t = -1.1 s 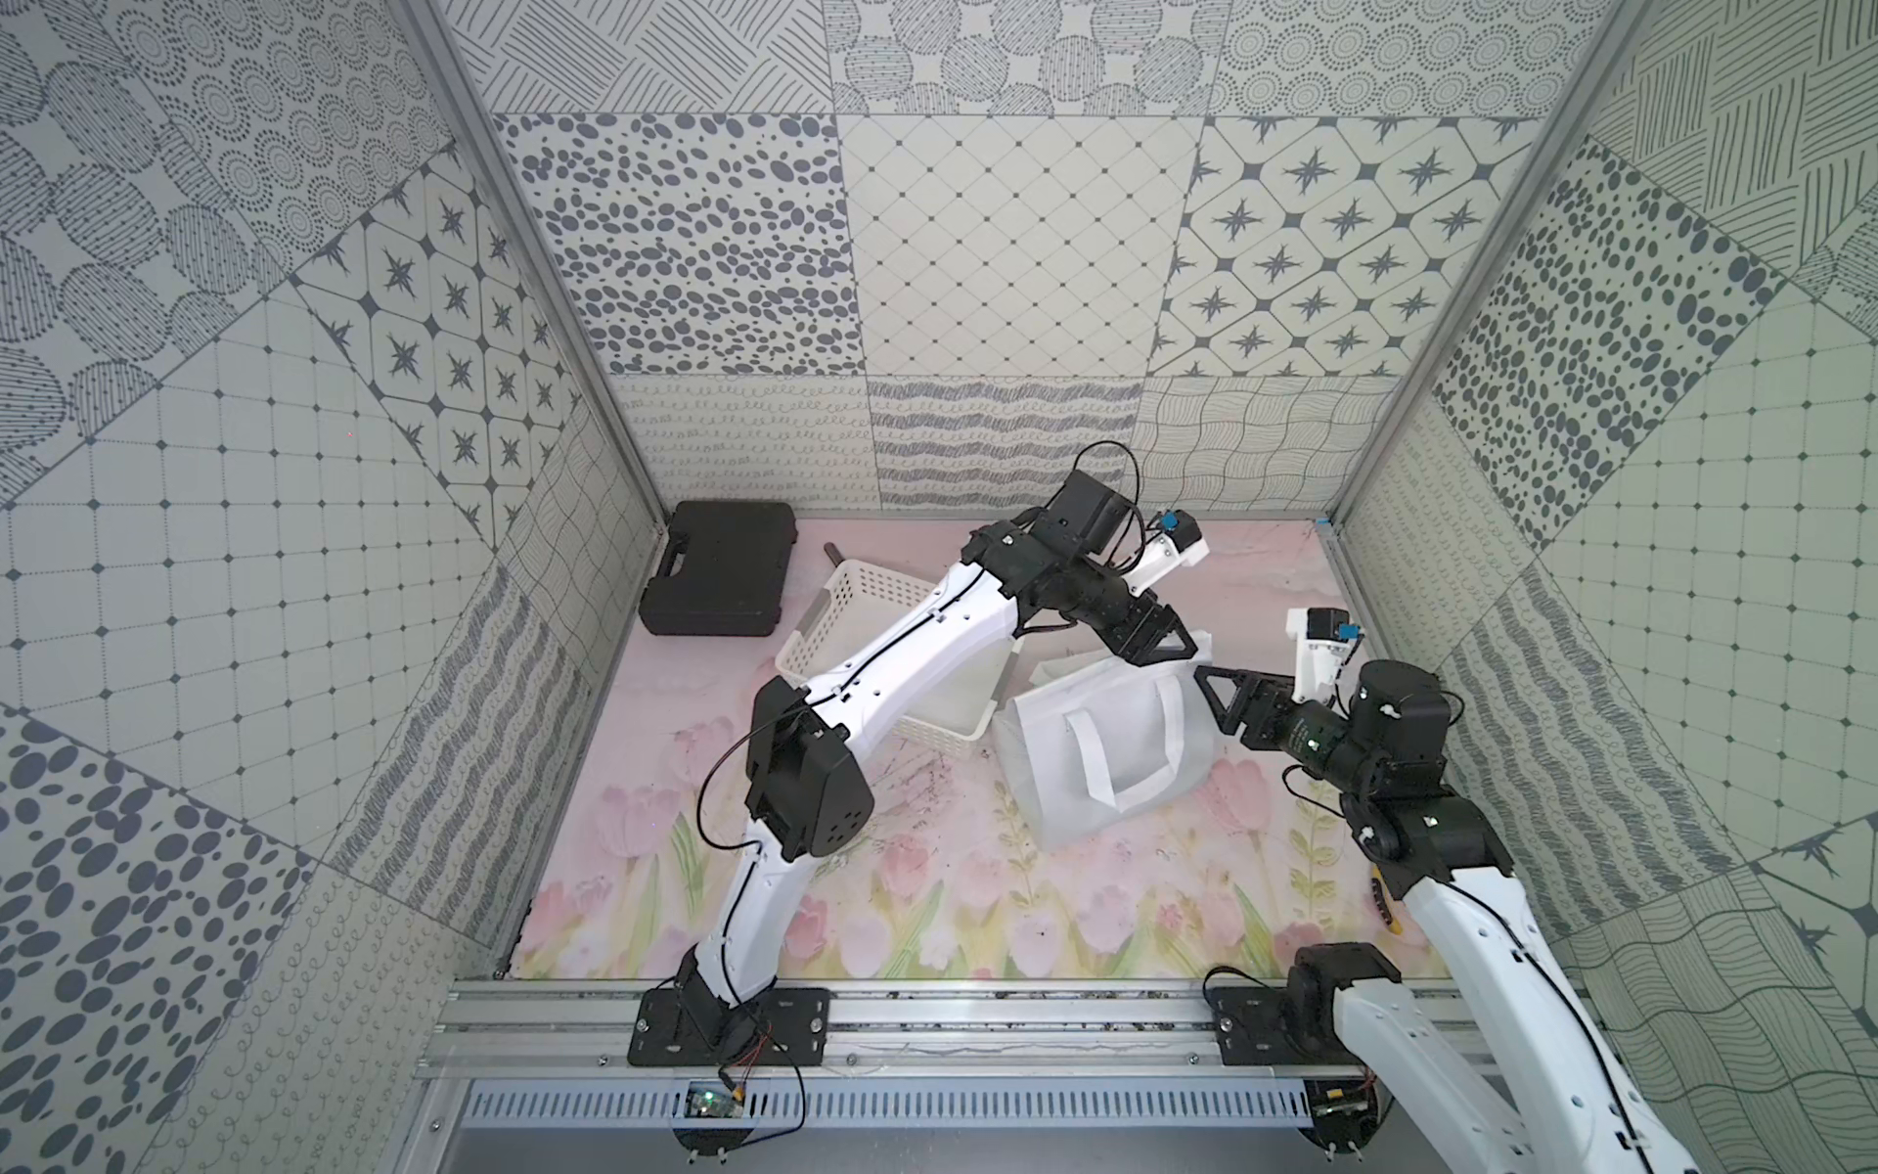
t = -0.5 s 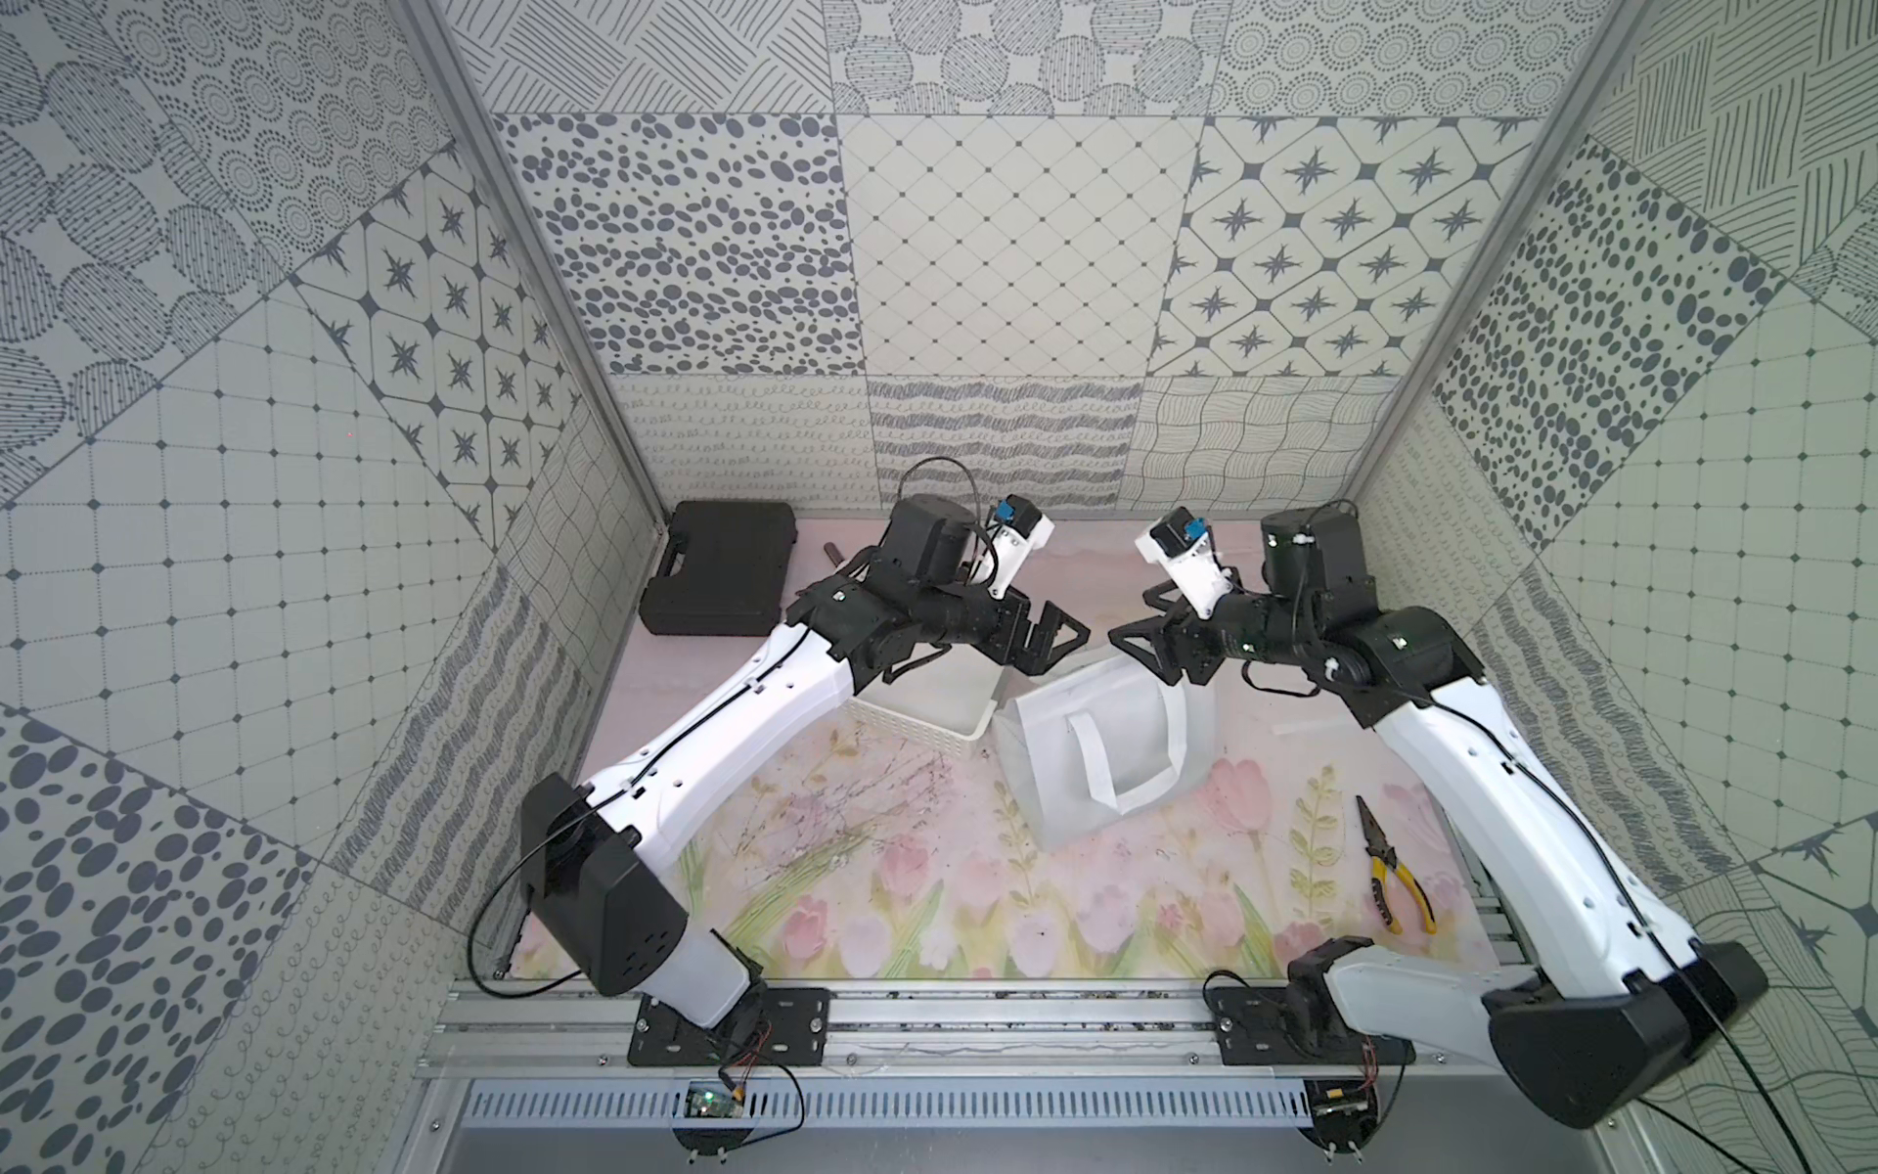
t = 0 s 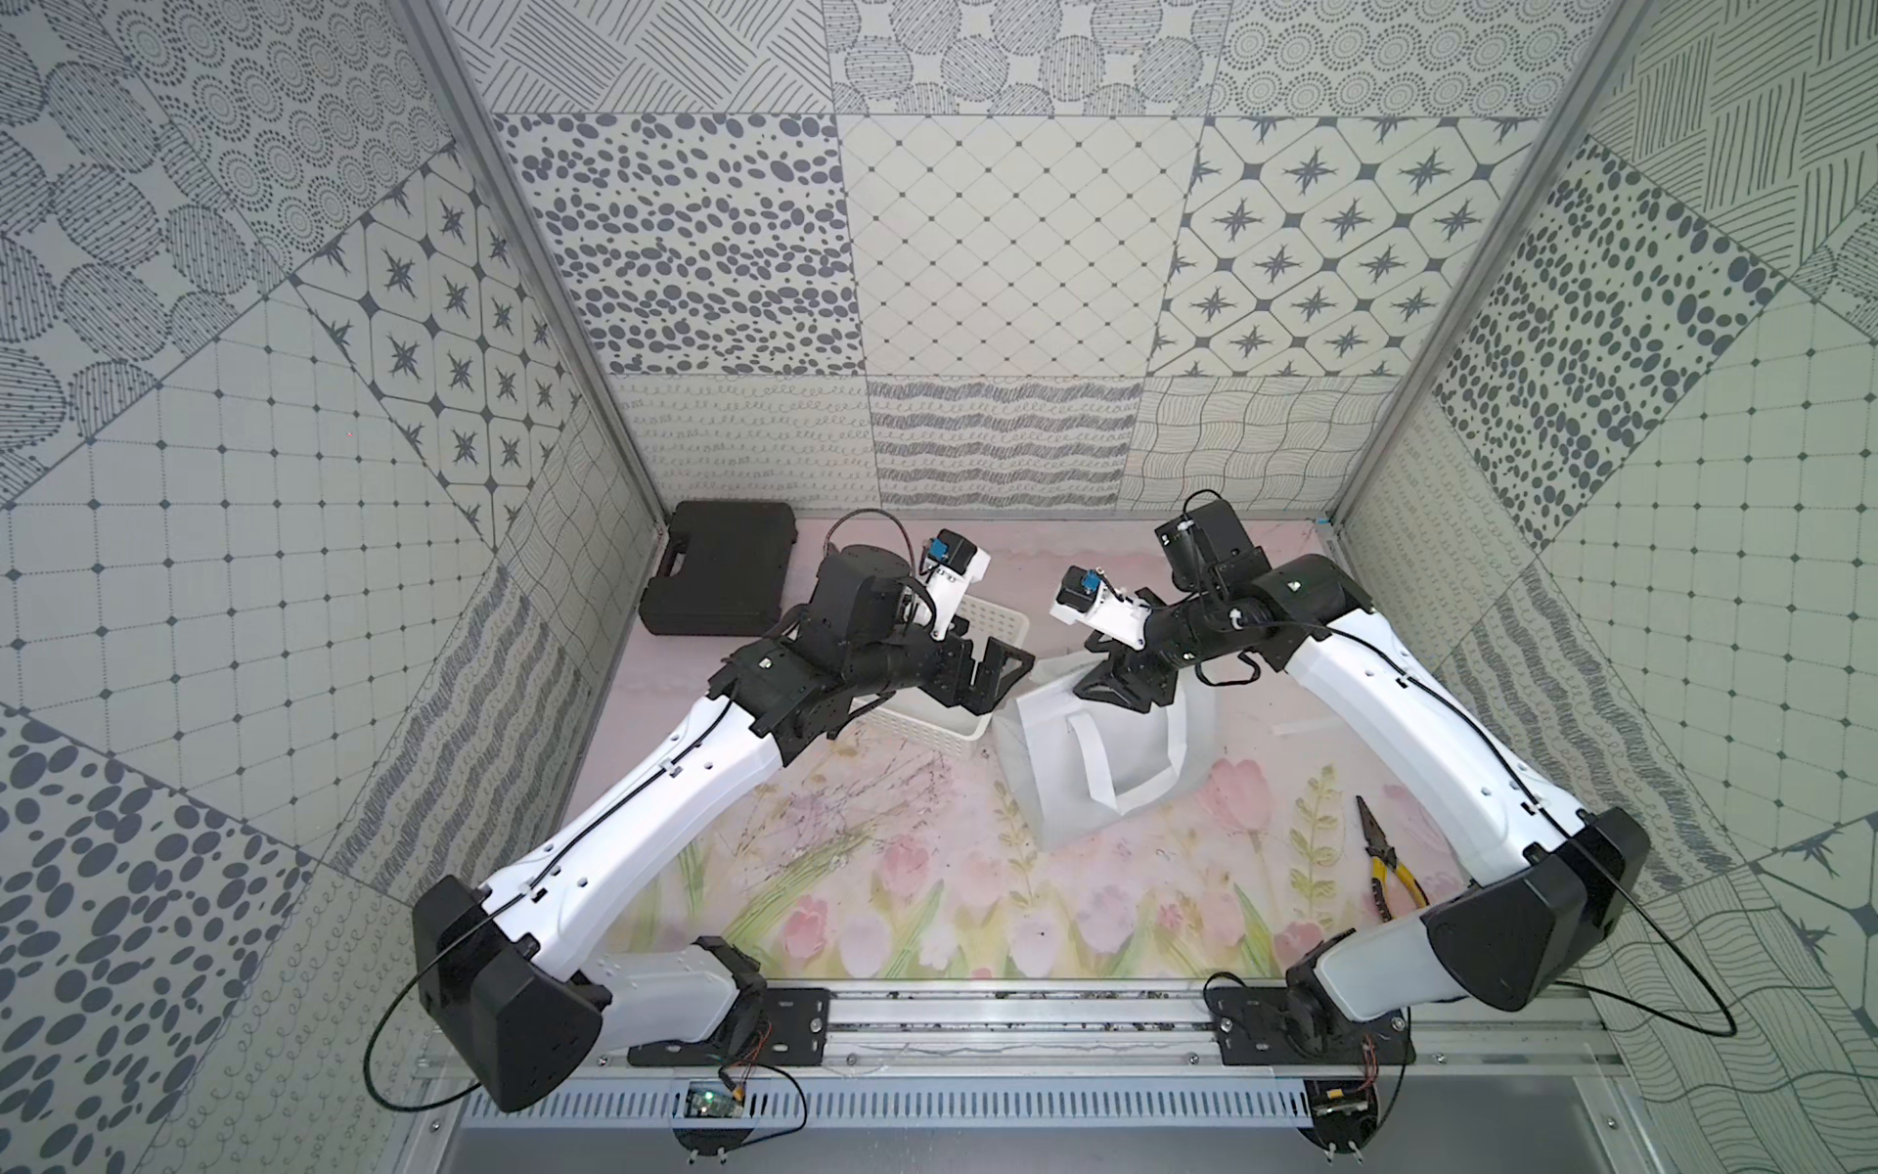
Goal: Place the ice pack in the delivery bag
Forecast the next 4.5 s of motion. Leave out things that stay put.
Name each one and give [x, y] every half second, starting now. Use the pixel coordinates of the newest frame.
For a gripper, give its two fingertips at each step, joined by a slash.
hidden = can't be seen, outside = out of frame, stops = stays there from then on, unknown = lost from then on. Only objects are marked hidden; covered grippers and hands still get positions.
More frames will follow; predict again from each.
white delivery bag: [1109, 740] [1109, 740] [1126, 742] [1177, 674] [1235, 589] [1250, 546] stops
robot's left gripper: [968, 626]/[1030, 660] [959, 635]/[1020, 671] [953, 643]/[1015, 679] [948, 641]/[1012, 674] [936, 640]/[1002, 669] [933, 647]/[1000, 674] [913, 647]/[983, 671] [790, 688]/[866, 685] [763, 719]/[832, 715] [764, 706]/[831, 704]
robot's right gripper: [1076, 694]/[1087, 650] [1082, 699]/[1088, 664] [1087, 686]/[1087, 684] [1205, 595]/[1207, 593] [1280, 483]/[1283, 482] [1266, 483]/[1272, 483] [1245, 490]/[1324, 492] [1247, 635]/[1332, 645] [1198, 687]/[1270, 688] [1195, 668]/[1263, 667]

